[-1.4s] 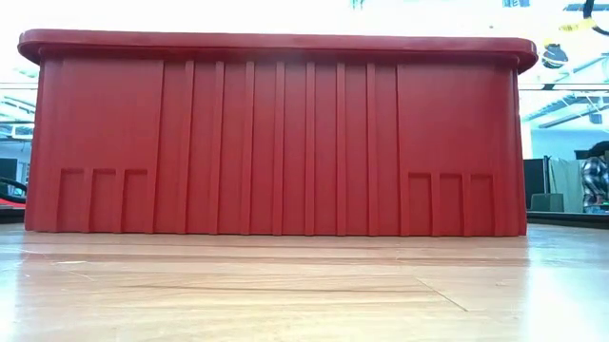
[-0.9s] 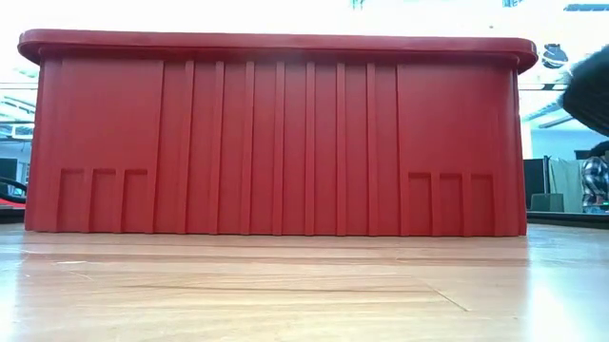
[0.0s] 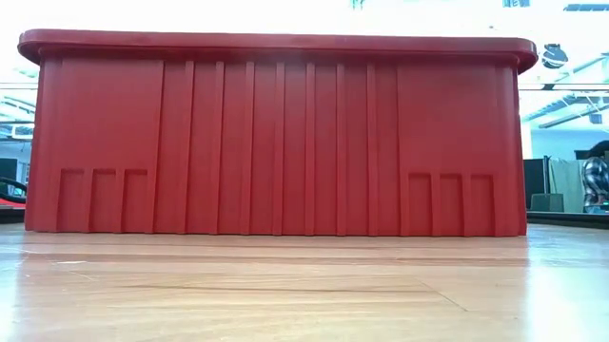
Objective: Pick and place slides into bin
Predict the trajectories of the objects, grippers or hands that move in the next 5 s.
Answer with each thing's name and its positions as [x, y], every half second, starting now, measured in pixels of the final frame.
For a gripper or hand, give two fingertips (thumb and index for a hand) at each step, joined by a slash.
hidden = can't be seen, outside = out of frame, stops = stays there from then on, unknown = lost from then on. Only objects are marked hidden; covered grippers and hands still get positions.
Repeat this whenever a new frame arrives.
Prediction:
black slide sandal: hidden hidden hidden [373, 4] [344, 11] [328, 21] [319, 27] hidden hidden hidden hidden
right gripper: outside outside outside outside [356, 23]/[351, 2] [330, 27]/[324, 4] [328, 28]/[323, 5] [301, 38]/[315, 46] [335, 67]/[355, 71] [329, 79]/[352, 83] [321, 94]/[343, 98]

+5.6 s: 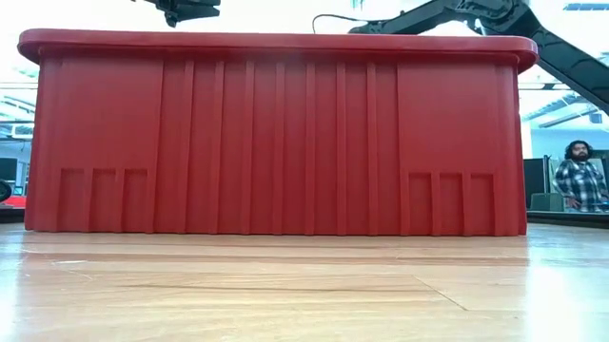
red plastic bin: [277, 133] [277, 133] [277, 133] [277, 133] [279, 131] [281, 130] [290, 125] stops
right gripper: [304, 119]/[327, 123] [301, 128]/[324, 132] [306, 155]/[329, 159] [306, 154]/[329, 158] [306, 151]/[329, 155] [306, 147]/[329, 151] [309, 143]/[332, 146] [309, 143]/[332, 146] [309, 143]/[332, 146] [309, 143]/[332, 146] [303, 128]/[325, 132]

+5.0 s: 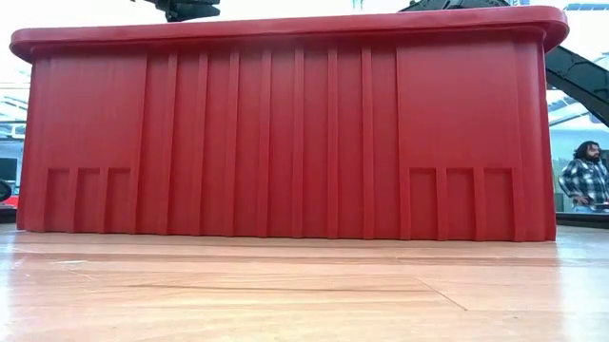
red plastic bin: [290, 125] [290, 125] [290, 125] [290, 125] [290, 125] [290, 125] [297, 119] stops
right gripper: [303, 128]/[325, 132] [292, 116]/[315, 119] [293, 113]/[316, 117] [298, 115]/[321, 119] [303, 118]/[326, 122] [308, 121]/[331, 125] [304, 109]/[326, 113] [297, 92]/[320, 96] [292, 75]/[314, 78] [286, 56]/[309, 60] [280, 28]/[303, 30]

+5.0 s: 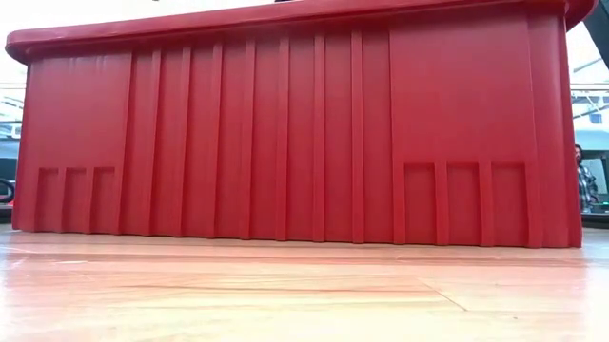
left gripper: outside outside outside outside outside [123, 19]/[114, 19] [119, 19]/[111, 19] [112, 22]/[100, 22] [102, 25]/[87, 25] [97, 26]/[81, 26] [95, 25]/[78, 25]
right gripper: [280, 28]/[303, 30] [272, 7]/[293, 7] outside outside outside outside outside [566, 17]/[583, 20] [552, 22]/[570, 23] [541, 25]/[558, 25] [533, 28]/[548, 28]

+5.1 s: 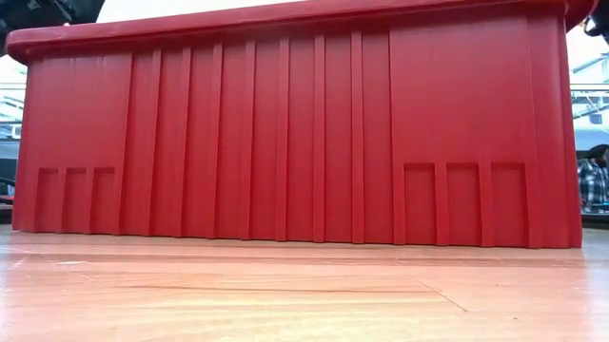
red plastic bin: [301, 120] [301, 120] [301, 120] [301, 120] [297, 126] [293, 132] [287, 135] stops
left gripper: [94, 25]/[77, 25] [116, 7]/[104, 0] [127, 2]/[112, 0] [136, 10]/[127, 0] stops
right gripper: [531, 28]/[546, 28] [514, 32]/[525, 31] stops
human hand: outside outside outside outside outside [460, 153]/[392, 143] [433, 152]/[362, 161] outside outside outside outside

